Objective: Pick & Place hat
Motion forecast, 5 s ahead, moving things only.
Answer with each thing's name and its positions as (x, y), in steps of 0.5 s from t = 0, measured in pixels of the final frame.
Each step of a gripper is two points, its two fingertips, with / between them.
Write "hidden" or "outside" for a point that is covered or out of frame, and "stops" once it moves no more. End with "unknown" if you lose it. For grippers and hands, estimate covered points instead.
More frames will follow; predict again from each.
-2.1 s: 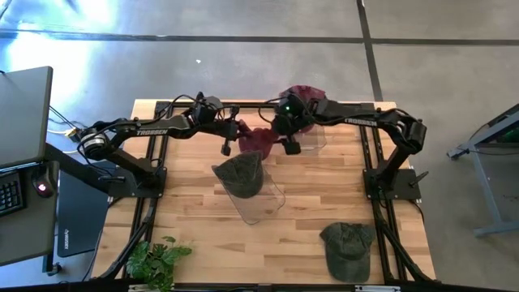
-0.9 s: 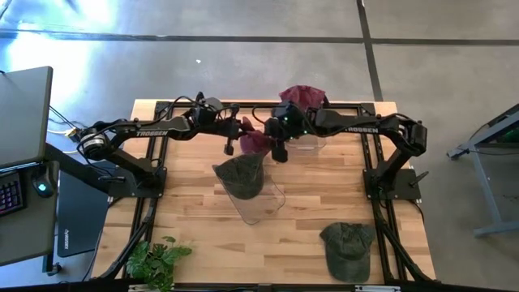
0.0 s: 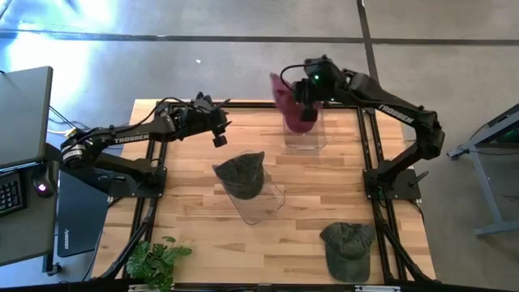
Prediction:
maroon cap: (294, 105) (302, 120) (303, 115) (303, 117) (303, 120) stops
robot's left gripper: (228, 113)/(231, 121) (224, 127)/(226, 132) (224, 131)/(226, 135) (224, 131)/(227, 135) (225, 132)/(227, 136) (226, 132)/(228, 136) (226, 132)/(228, 136) (232, 136)/(234, 140) (223, 134)/(226, 139) (211, 184)/(211, 185) (225, 174)/(225, 174)
robot's right gripper: (293, 93)/(293, 92) (302, 123)/(302, 121) (299, 107)/(300, 106) (308, 110)/(309, 105) (300, 126)/(301, 119) (295, 103)/(295, 103) (303, 118)/(303, 118) (317, 102)/(318, 102) (303, 109)/(303, 109) (288, 166)/(288, 166) (294, 202)/(294, 201)

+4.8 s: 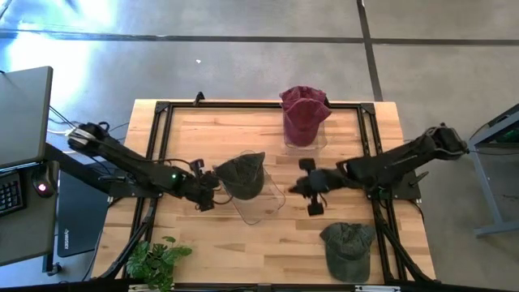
dark green cap: (348, 251) (348, 251) (348, 251) (348, 251) (346, 253) (345, 255) (341, 257) (339, 258) (339, 258) (319, 236) (309, 213)
robot's left gripper: (216, 182)/(216, 182) (225, 163)/(225, 163) (212, 165)/(212, 166) (218, 199)/(218, 200) (225, 217)/(225, 218) (228, 219)/(228, 220) (239, 221)/(239, 222) (257, 229)/(257, 229) (257, 229)/(257, 229) (265, 228)/(265, 228) (282, 218)/(279, 229)
robot's right gripper: (291, 191)/(291, 191) (294, 203)/(294, 203) (270, 214)/(270, 214) (307, 213)/(307, 213) (350, 230)/(354, 221) (343, 234)/(344, 230) (327, 229)/(327, 229) (345, 233)/(347, 227) (342, 232)/(343, 228) (323, 217)/(323, 216) (316, 205)/(316, 205)

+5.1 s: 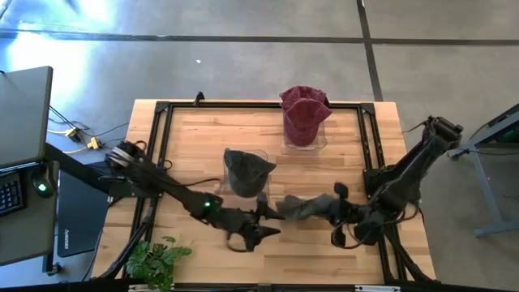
dark green cap: (307, 208) (301, 225) (301, 233) (301, 241) (300, 235) (300, 234) (297, 237) (298, 231) (298, 226) stops
robot's left gripper: (285, 217)/(281, 230) (285, 242)/(276, 252) (286, 238)/(278, 250) (285, 237)/(278, 249) (275, 241)/(266, 250) (286, 254)/(276, 257) (284, 246)/(282, 247) (284, 242)/(283, 242) (286, 238)/(286, 238) stops
robot's right gripper: (314, 213)/(314, 213) (318, 247)/(317, 245) (304, 248)/(304, 244) (304, 263)/(304, 263) (299, 265)/(298, 260) (304, 268)/(302, 262) (306, 273)/(305, 267) (303, 272)/(301, 263) (304, 264)/(302, 251) (309, 260)/(308, 248) (302, 255)/(302, 249)

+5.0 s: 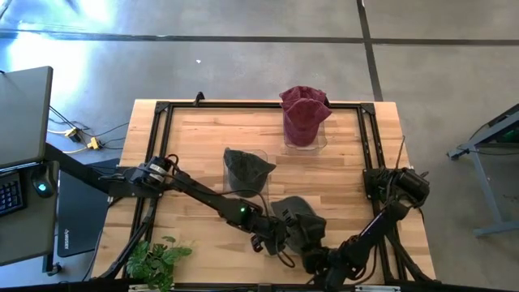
dark green cap: (298, 225) (300, 227) (294, 213) (263, 189) (246, 174) (244, 180) (244, 180) (246, 180) stops
robot's left gripper: (289, 235)/(288, 235) (284, 216)/(279, 222) (239, 196)/(237, 206) (212, 202)/(215, 213) (213, 205)/(215, 217) (224, 200)/(225, 202) (227, 193)/(227, 193) (224, 172)/(224, 172) (221, 166)/(221, 166) (215, 189)/(215, 190) (215, 191)/(215, 191)
robot's right gripper: (302, 255)/(302, 249) (302, 253)/(302, 251) (304, 211)/(304, 210) (279, 186)/(278, 184) (252, 178)/(251, 176) (251, 176)/(249, 174) (249, 168)/(248, 156) (254, 188)/(253, 183) (255, 181)/(255, 180) (282, 188)/(282, 188) (271, 195)/(271, 194)

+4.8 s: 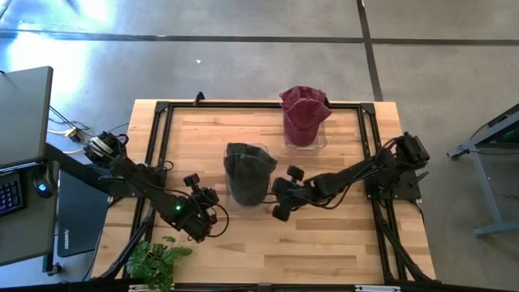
robot's left gripper: (215, 190)/(215, 190) (216, 196)/(216, 196) (199, 184)/(199, 184) (185, 157)/(185, 157) (185, 160)/(185, 160) (190, 173)/(190, 173) (210, 171)/(210, 171) (213, 165)/(213, 165) (210, 171)/(210, 171) (204, 172)/(204, 172) (204, 180)/(204, 180)
robot's right gripper: (273, 191)/(273, 191) (281, 197)/(281, 197) (313, 198)/(313, 197) (322, 176)/(322, 176) (322, 176)/(322, 176) (323, 178)/(323, 178) stops

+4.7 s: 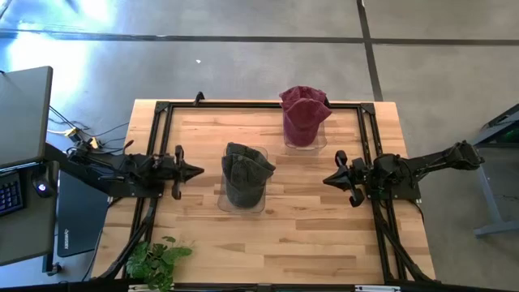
robot's left gripper: (204, 171)/(204, 171) (203, 182)/(203, 182) (206, 174)/(206, 174) stops
robot's right gripper: (323, 182)/(323, 182) (323, 181)/(322, 181) (323, 182)/(323, 182) (326, 177)/(326, 177) (327, 175)/(327, 175) stops

